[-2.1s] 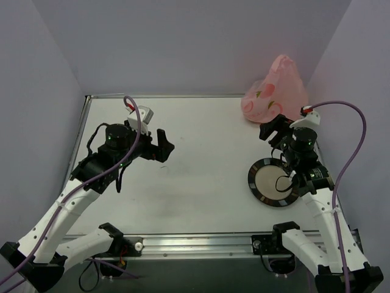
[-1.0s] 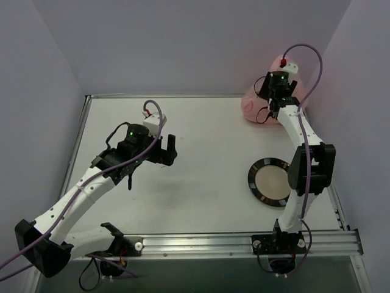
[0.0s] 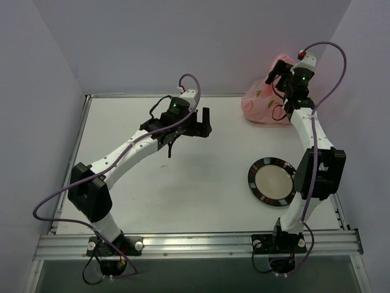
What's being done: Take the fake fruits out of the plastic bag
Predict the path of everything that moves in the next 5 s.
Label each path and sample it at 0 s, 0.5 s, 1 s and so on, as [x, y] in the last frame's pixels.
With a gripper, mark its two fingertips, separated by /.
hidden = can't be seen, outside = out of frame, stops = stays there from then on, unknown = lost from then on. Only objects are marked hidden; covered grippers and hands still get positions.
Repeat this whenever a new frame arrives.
pink plastic bag: [276, 93] [273, 101] [272, 109] [274, 114] [273, 120] [270, 126] [277, 119] [274, 118] [263, 121] [268, 117] [267, 118]
robot's left gripper: [192, 127]/[211, 131] [200, 111]/[219, 115] [232, 106]/[247, 113] [248, 108]/[260, 116] [253, 115]/[267, 123] [241, 135]/[241, 135] [238, 115]/[238, 115] [241, 128]/[252, 134] [230, 117]/[243, 124] [241, 126]/[252, 133] [252, 128]/[262, 132]
robot's right gripper: [270, 74]/[289, 80] [275, 99]/[275, 99] [271, 131]/[271, 131] [269, 138]/[269, 138] [269, 143]/[269, 143] [269, 150]/[269, 150] [287, 136]/[287, 136] [277, 121]/[277, 121] [249, 141]/[249, 141] [257, 133]/[257, 133] [258, 137]/[258, 137]

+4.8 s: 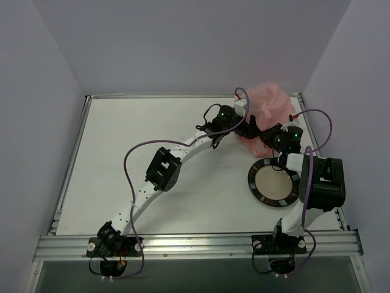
pink plastic bag: [267, 118] [267, 120] [267, 118] [268, 111] [267, 116] [269, 116] [270, 116] [266, 118] [265, 125] [264, 125] [261, 124]
yellow-orange fake mango: hidden hidden [268, 118] [269, 111] hidden hidden [268, 119] [261, 120] [261, 124] stops
robot's left gripper: [252, 126]/[262, 132] [256, 126]/[258, 127] [240, 127]/[240, 127] [225, 127]/[225, 127] [223, 127]/[238, 133] [258, 107]/[270, 122] [258, 124]/[258, 124] [235, 115]/[235, 115] [234, 132]/[234, 132] [233, 132]/[233, 132] [231, 133]/[231, 133]
robot's right gripper: [258, 133]/[258, 133] [260, 137]/[260, 137] [270, 133]/[270, 133] [286, 110]/[286, 110] [282, 124]/[282, 124] [277, 125]/[277, 125] [274, 125]/[274, 125] [286, 119]/[286, 119] [286, 130]/[286, 130] [296, 115]/[308, 127] [272, 116]/[272, 116]

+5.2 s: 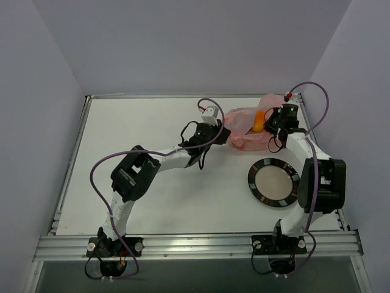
pink fake peach: hidden [274, 126] [274, 126] [272, 125] [272, 125] hidden [270, 173] [262, 175] [263, 174] stops
robot's left gripper: [230, 131]/[230, 131] [232, 132]/[232, 132] [232, 134]/[232, 134] [232, 136]/[232, 136] [234, 132]/[234, 132] [230, 125]/[230, 125] [233, 126]/[233, 126] [234, 132]/[234, 132] [232, 131]/[232, 131] [223, 132]/[236, 138] [230, 101]/[246, 111]
robot's right gripper: [264, 123]/[264, 123] [271, 112]/[273, 113] [267, 114]/[280, 119] [267, 116]/[277, 120] [264, 113]/[274, 118] [265, 127]/[276, 133] [267, 169]/[276, 178] [263, 168]/[277, 182] [266, 132]/[266, 132] [246, 123]/[247, 124] [239, 116]/[239, 116]

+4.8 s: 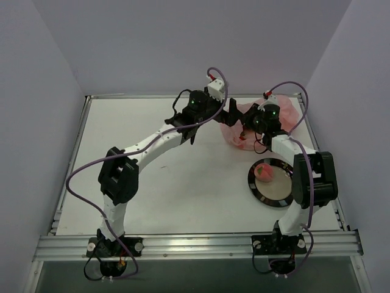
yellow-orange fake mango: hidden hidden [257, 121] [255, 121] [252, 121] [255, 108] [277, 129] [279, 164] [277, 174] stops
robot's left gripper: [226, 105]/[242, 114] [235, 121]/[241, 125] [235, 123]/[235, 123] [233, 115]/[233, 115] [232, 120]/[232, 120] [232, 118]/[232, 118] [231, 118]/[231, 118] [233, 120]/[233, 120] stops
robot's right gripper: [240, 117]/[241, 117] [240, 125]/[241, 125] [253, 121]/[257, 123] [250, 115]/[262, 121] [249, 114]/[257, 118] [250, 106]/[259, 111] [268, 123]/[278, 128] [277, 166]/[284, 174] [276, 164]/[287, 176] [280, 139]/[281, 139] [241, 126]/[246, 127]

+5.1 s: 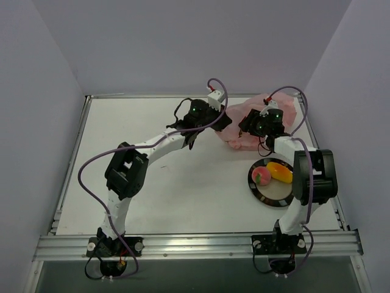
dark red fake grape bunch: hidden [243, 124] [243, 124] [249, 121] [254, 123] [266, 151] [281, 177] [290, 184] [284, 186] [279, 185] [279, 185]
robot's left gripper: [232, 120]/[232, 120] [232, 113]/[232, 113] [228, 117]/[228, 117] [227, 114]/[227, 114] [232, 106]/[232, 106] [234, 108]/[234, 108] [236, 109]/[236, 109] [236, 113]/[236, 113] [238, 114]/[238, 114] [237, 115]/[237, 115] [236, 117]/[236, 117]
robot's right gripper: [240, 125]/[246, 126] [233, 119]/[246, 122] [239, 117]/[239, 117] [250, 105]/[251, 105] [264, 102]/[264, 102] [286, 140]/[286, 140] [303, 169]/[303, 170] [302, 175]/[303, 176] [291, 177]/[291, 178] [282, 169]/[289, 178] [277, 151]/[279, 152]

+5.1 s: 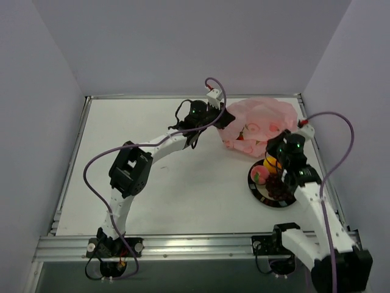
red fake berry sprig with green leaves: [241, 135] [241, 134] [240, 134] [242, 128] [253, 129] [263, 158] [263, 183] [265, 188] stops
robot's left gripper: [235, 116]/[235, 116] [226, 120]/[226, 120] [225, 120]/[225, 120] [224, 120]/[224, 120] [225, 119]/[225, 119] [230, 112]/[230, 112] [231, 113]/[231, 113] [232, 113]/[232, 113] [232, 113]/[232, 113] [224, 109]/[238, 114] [204, 88]/[224, 95]
robot's right gripper: [268, 141]/[269, 141] [242, 129]/[249, 131] [232, 127]/[241, 130] [237, 126]/[237, 126] [253, 115]/[253, 115] [265, 155]/[265, 155] [266, 178]/[266, 178] [266, 179]/[274, 186] [267, 158]/[282, 172] [278, 134]/[299, 147] [292, 122]/[315, 134]

